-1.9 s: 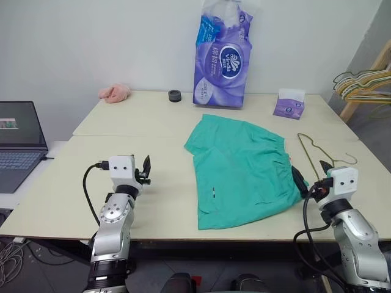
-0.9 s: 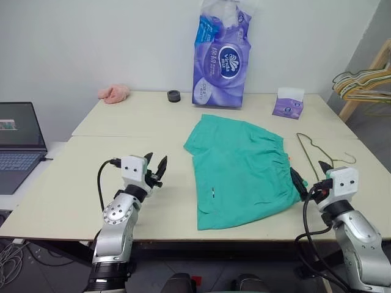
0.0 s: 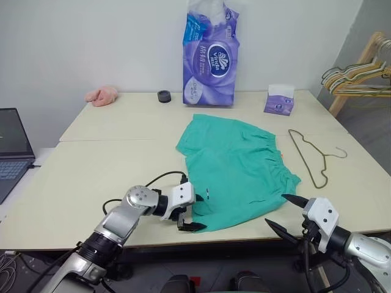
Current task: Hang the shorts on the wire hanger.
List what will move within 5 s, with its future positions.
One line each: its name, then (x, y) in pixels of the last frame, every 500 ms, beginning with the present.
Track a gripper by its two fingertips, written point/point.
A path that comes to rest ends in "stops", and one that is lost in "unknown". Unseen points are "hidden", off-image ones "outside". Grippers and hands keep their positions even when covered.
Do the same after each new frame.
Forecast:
green shorts: (233, 171) (232, 171) (227, 166) (225, 169) (221, 183) (223, 197) (224, 204) (223, 202) stops
olive wire hanger: (314, 157) (312, 157) (308, 154) (308, 154) (308, 154) (309, 153) (310, 152) (308, 151) (306, 151) (298, 148) (268, 147)
left gripper: (207, 226)/(204, 200) (211, 219)/(210, 203) (197, 198)/(195, 195) (191, 206)/(190, 202) (176, 240)/(175, 232) (174, 263)/(177, 248) (194, 243)/(192, 221) (222, 179)/(211, 157) (229, 183)/(218, 157) (235, 176)/(224, 150) (215, 171)/(207, 149)
right gripper: (265, 218)/(281, 195) (280, 215)/(296, 190) (280, 199)/(282, 174) (280, 197)/(273, 182) (275, 210)/(272, 205) (287, 226)/(279, 214) (295, 205)/(298, 186) (313, 162)/(334, 151) (308, 169)/(318, 166) (310, 173)/(313, 171) (293, 162)/(295, 159)

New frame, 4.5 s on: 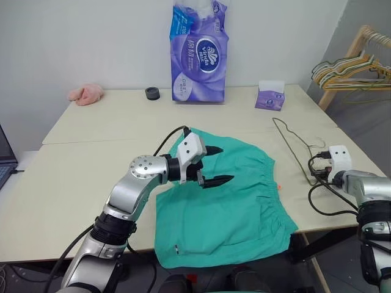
olive wire hanger: (298, 148) (268, 147) (238, 146) (220, 145) (216, 148) (217, 151) (227, 152) (244, 165) (249, 177) stops
left gripper: (235, 176)/(224, 150) (215, 171)/(207, 149) (196, 166)/(190, 147) (191, 171)/(187, 156) (194, 179)/(192, 174) (195, 179)/(193, 174) (201, 175)/(200, 170) (210, 181)/(209, 176) (214, 187)/(214, 182) (215, 195)/(218, 181) (209, 186)/(209, 165)
right gripper: (310, 173)/(313, 171) (293, 162)/(295, 159) (276, 151)/(276, 148) (265, 145)/(263, 141) (260, 145)/(258, 140) (256, 162)/(257, 146) (268, 168)/(276, 148) (273, 191)/(278, 163) (272, 199)/(273, 183) (273, 197)/(273, 191) (276, 197)/(277, 193)

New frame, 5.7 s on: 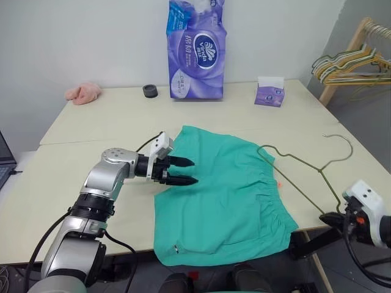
green shorts: (222, 200) (218, 201) (218, 201) (218, 200) (219, 199) (219, 198) (218, 194) (212, 199) (211, 201) (210, 203) (210, 204)
olive wire hanger: (313, 178) (323, 203) (316, 200) (308, 196) (299, 191) (280, 167) (266, 148) (245, 161) (240, 166) (235, 171) (234, 172)
left gripper: (199, 181)/(195, 164) (205, 190)/(205, 171) (206, 185)/(205, 165) (206, 179)/(204, 160) (205, 174)/(202, 156) (204, 163)/(199, 144) (202, 141)/(194, 120) (196, 156)/(197, 133) (198, 167)/(198, 152) (200, 178)/(199, 172) (202, 184)/(200, 181)
right gripper: (319, 218)/(321, 215) (323, 246)/(325, 243) (315, 244)/(317, 241) (307, 241)/(309, 238) (301, 235)/(303, 232) (281, 204)/(282, 200) (270, 184)/(271, 181) (263, 192)/(265, 189) (261, 194)/(263, 191) (259, 197)/(261, 194) (272, 198)/(272, 186)

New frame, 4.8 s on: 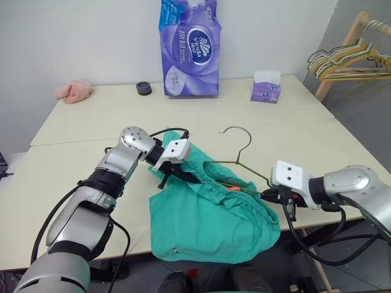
green shorts: (210, 204) (210, 204) (207, 202) (205, 202) (212, 204) (215, 204) (216, 204) (214, 203) (227, 203) (238, 199) (239, 200)
olive wire hanger: (234, 172) (235, 172) (230, 161) (231, 163) (225, 162) (221, 165) (219, 170) (219, 174) (227, 174) (237, 174) (241, 177)
left gripper: (202, 183)/(200, 180) (202, 185)/(200, 182) (199, 177)/(197, 174) (198, 174)/(196, 171) (192, 175)/(190, 172) (188, 177)/(186, 174) (186, 181)/(184, 178) (186, 181)/(184, 178) (192, 181)/(190, 178) (206, 183)/(204, 180) (207, 185)/(205, 183)
right gripper: (260, 197)/(261, 193) (289, 200)/(289, 176) (277, 221)/(287, 203) (262, 225)/(274, 214) (273, 207)/(277, 202) (277, 201)/(279, 198) (279, 202)/(280, 199) (276, 209)/(277, 206) (285, 192)/(287, 188) (274, 183)/(280, 175) (283, 197)/(290, 180)

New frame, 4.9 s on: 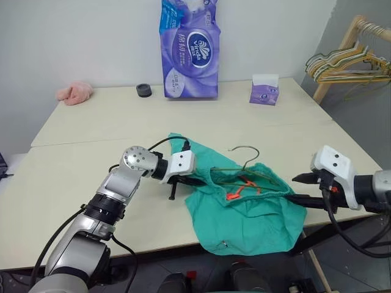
olive wire hanger: (241, 176) (241, 178) (241, 179) (241, 180) (242, 179) (244, 176) (246, 174) (248, 173) (252, 173) (253, 173) (257, 163)
left gripper: (207, 185)/(205, 183) (207, 186)/(205, 184) (206, 187)/(205, 184) (206, 187)/(204, 185) (208, 187)/(206, 184) (210, 185)/(207, 182) (205, 180)/(203, 177) (197, 175)/(195, 171) (194, 173)/(192, 169) (197, 174)/(193, 163) (198, 161)/(191, 145)
right gripper: (284, 197)/(291, 179) (277, 201)/(284, 183) (276, 204)/(286, 182) (275, 209)/(287, 186) (273, 205)/(284, 186) (273, 200)/(278, 192) (275, 198)/(278, 195) (279, 198)/(281, 195) (282, 200)/(285, 197) (283, 199)/(286, 196) (281, 197)/(283, 194)

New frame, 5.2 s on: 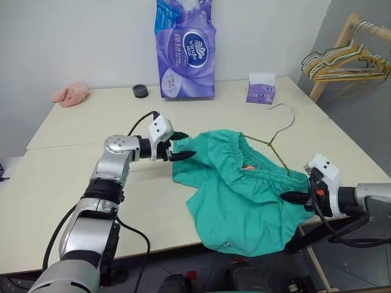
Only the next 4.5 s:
green shorts: (241, 190) (276, 186) (356, 169) (376, 160) (375, 172) (375, 174) (376, 173) (376, 175) (376, 191) (376, 209)
olive wire hanger: (261, 158) (326, 154) hidden hidden hidden hidden hidden hidden hidden hidden
left gripper: (197, 153)/(189, 136) (255, 159)/(248, 139) (323, 154)/(315, 124) (338, 150)/(330, 118) (358, 133)/(350, 98) (370, 116)/(357, 82) (380, 116)/(367, 81) (384, 118)/(371, 82) (335, 126)/(321, 98) (263, 134)/(247, 118)
right gripper: (279, 196)/(282, 193) (316, 197)/(318, 194) (387, 187)/(389, 183) outside outside outside outside outside outside (313, 113)/(346, 105)

